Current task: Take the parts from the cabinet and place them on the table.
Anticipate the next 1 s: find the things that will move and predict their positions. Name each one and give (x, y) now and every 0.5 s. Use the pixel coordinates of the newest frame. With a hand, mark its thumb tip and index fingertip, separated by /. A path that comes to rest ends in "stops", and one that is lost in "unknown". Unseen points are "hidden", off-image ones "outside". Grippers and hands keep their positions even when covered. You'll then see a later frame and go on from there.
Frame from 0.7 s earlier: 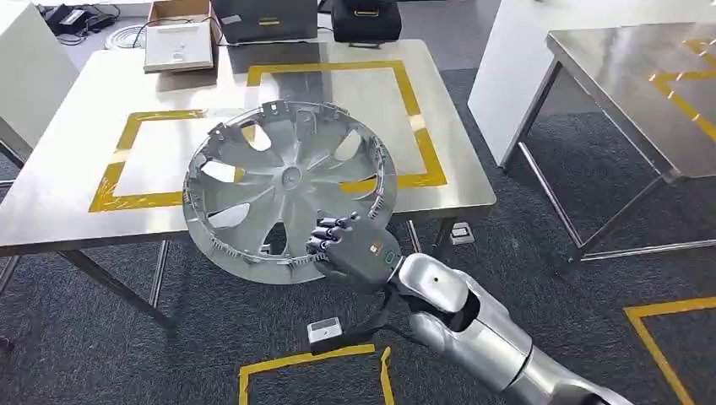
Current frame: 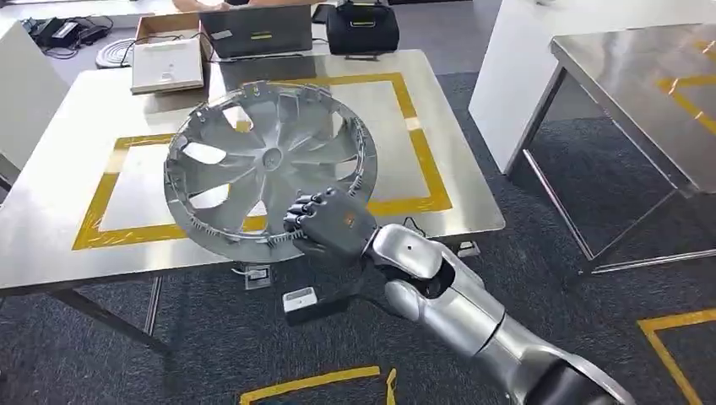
silver wheel cover: (271, 172) (283, 160) (326, 173)
right robot hand: (302, 219)/(295, 201) (297, 198)/(289, 181) (323, 173)/(320, 150)

